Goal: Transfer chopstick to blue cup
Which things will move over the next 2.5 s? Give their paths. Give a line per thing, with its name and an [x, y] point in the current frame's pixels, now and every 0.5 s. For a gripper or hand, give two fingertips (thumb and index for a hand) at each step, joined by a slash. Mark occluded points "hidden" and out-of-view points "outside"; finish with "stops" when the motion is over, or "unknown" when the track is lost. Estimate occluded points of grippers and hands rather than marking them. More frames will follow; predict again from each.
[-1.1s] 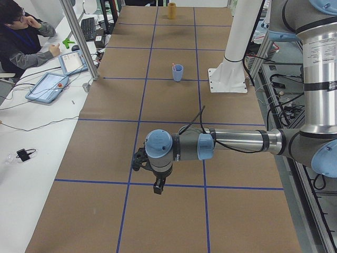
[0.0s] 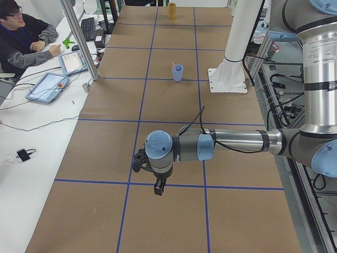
human hand on the right: [60, 45]/[60, 50] [60, 45]/[62, 48] [68, 41]/[70, 43] [66, 39]/[70, 41] [61, 38]/[65, 41] [57, 37]/[62, 41]
robot's right gripper: outside [174, 1]/outside [173, 5]/[174, 1] stops

